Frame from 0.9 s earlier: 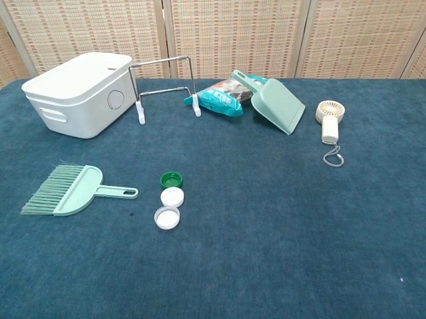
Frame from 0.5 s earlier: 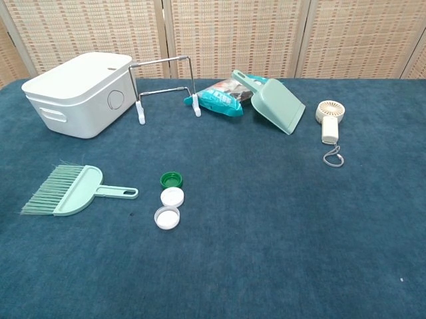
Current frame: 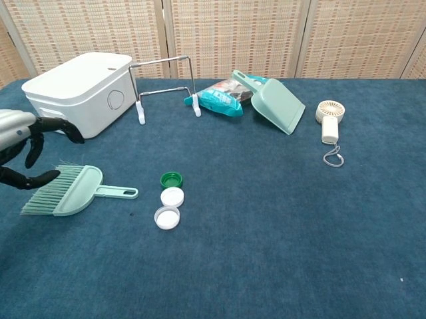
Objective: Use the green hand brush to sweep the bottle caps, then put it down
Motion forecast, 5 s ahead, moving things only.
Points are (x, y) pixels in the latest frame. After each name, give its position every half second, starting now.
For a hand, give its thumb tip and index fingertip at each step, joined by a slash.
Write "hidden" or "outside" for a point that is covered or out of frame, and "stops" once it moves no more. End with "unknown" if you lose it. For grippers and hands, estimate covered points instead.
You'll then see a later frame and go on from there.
green hand brush: (74, 191) (74, 191) (74, 191) (74, 191) (72, 194) (77, 183) (99, 167) (139, 172) (172, 183) (204, 181) (201, 158)
green bottle cap: (172, 180) (172, 180) (172, 180) (172, 180) (172, 180) (172, 180) (172, 180) (172, 180) (175, 181) hidden (192, 181)
white bottle cap: (172, 197) (172, 197) (172, 197) (172, 197) (172, 197) (172, 197) (172, 197) (172, 197) (172, 197) hidden (193, 198)
robot hand: (59, 172)/(83, 142) (88, 187)/(108, 159) (108, 197)/(125, 174) (111, 199)/(124, 183) (109, 198)/(118, 185) (113, 177)/(119, 162) (129, 151)/(131, 137) (161, 153)/(163, 139) (198, 166)/(200, 152) (236, 164)/(238, 150) (231, 139)/(233, 124)

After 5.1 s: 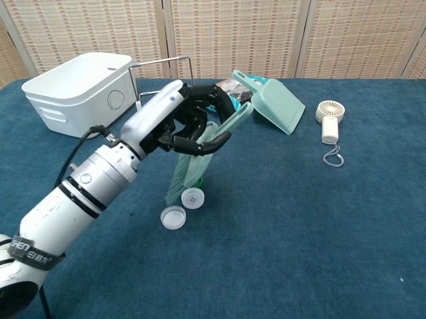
green hand brush: (200, 153) (176, 182) (193, 191) (213, 188) (200, 167) (212, 181) (207, 180) (150, 176) (106, 187) (104, 193) (104, 193)
green bottle cap: (192, 181) (192, 181) hidden hidden (203, 179) hidden hidden (218, 177) stops
white bottle cap: (193, 198) (193, 198) hidden hidden (207, 201) (207, 201) hidden (216, 203) stops
translucent white bottle cap: (173, 217) (173, 217) (176, 218) (200, 223) (200, 223) (202, 224) (207, 226) stops
robot hand: (230, 134)/(232, 119) (204, 164)/(206, 150) (225, 175)/(228, 161) (247, 171)/(250, 157) (232, 148)/(234, 135) (245, 162)/(247, 149) (242, 166)/(245, 152) (185, 169)/(190, 156) (141, 187)/(155, 157) (102, 179)/(126, 119) (55, 159)/(75, 90)

